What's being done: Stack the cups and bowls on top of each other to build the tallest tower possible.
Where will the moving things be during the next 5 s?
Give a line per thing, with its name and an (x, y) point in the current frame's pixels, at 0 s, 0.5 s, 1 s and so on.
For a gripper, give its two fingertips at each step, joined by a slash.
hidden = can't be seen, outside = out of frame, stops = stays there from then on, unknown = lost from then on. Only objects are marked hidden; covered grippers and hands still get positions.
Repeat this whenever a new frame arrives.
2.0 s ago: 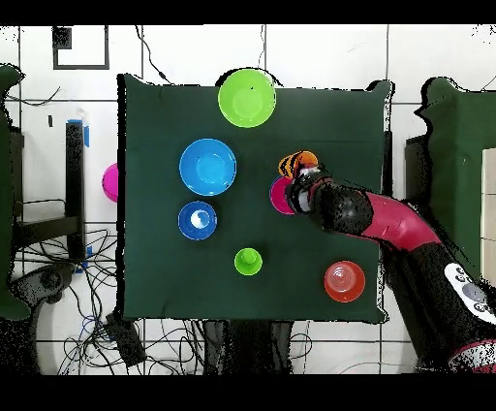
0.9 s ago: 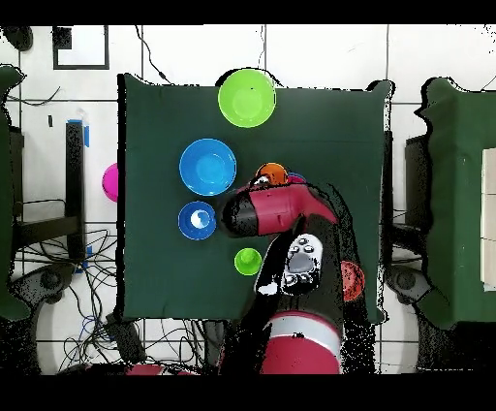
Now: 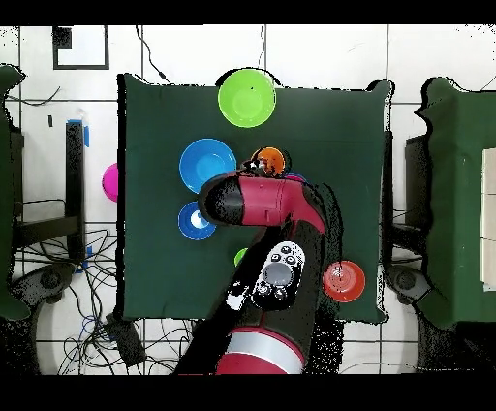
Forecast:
orange cup: (268, 162) (262, 155) (252, 148) (243, 145) (241, 146) (247, 147) (261, 152) (279, 162) (307, 175) (309, 179) (306, 177)
gripper: (274, 173)/(274, 173) (266, 166)/(266, 166) (252, 158)/(252, 158) (243, 155)/(243, 155) (243, 158)/(243, 158) (254, 160)/(254, 160) (264, 165)/(264, 165) (284, 174)/(284, 174) (312, 191)/(312, 191) (309, 189)/(309, 189) (305, 187)/(305, 187)

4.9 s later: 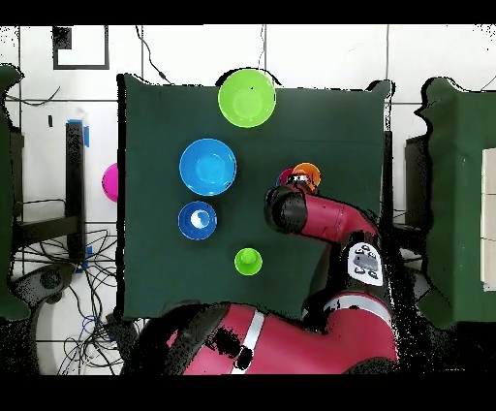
orange cup: (306, 177) (301, 175) (300, 168) (302, 163) (299, 168) (303, 180) (324, 195) (335, 198) (331, 195) (330, 194) (341, 201)
gripper: (306, 187)/(306, 187) (301, 185)/(301, 185) (301, 178)/(301, 178) (304, 174)/(304, 174) (300, 179)/(300, 179) (305, 191)/(305, 191) (326, 207)/(326, 207) (337, 207)/(337, 207) (332, 203)/(332, 203) (332, 203)/(332, 203) (346, 210)/(346, 210)

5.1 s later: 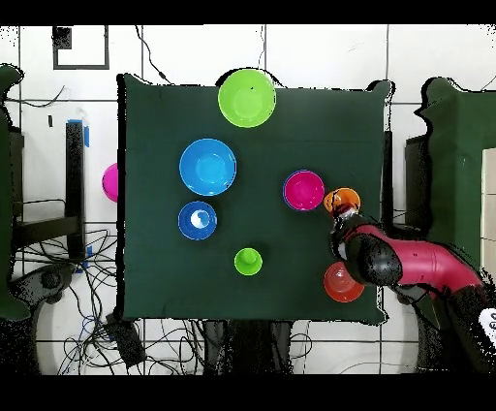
orange cup: (343, 202) (336, 205) (339, 195) (348, 195) (356, 196) (353, 187) (348, 182) (348, 173) (348, 168) (344, 168) (342, 168)
gripper: (346, 210)/(346, 210) (339, 212)/(339, 212) (341, 200)/(341, 200) (353, 202)/(353, 202) (362, 205)/(362, 205) (360, 193)/(360, 193) (351, 188)/(351, 188) (353, 179)/(353, 179) (353, 175)/(353, 175) (348, 169)/(356, 175) (345, 167)/(356, 174)

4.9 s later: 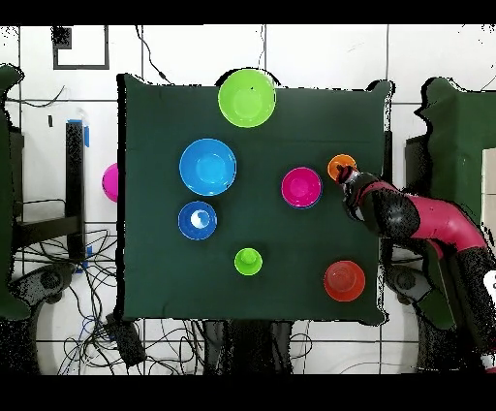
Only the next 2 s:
gripper: (344, 167)/(355, 174) (346, 168)/(357, 175) (344, 177)/(356, 183) (330, 192)/(342, 199) (313, 192)/(324, 200)

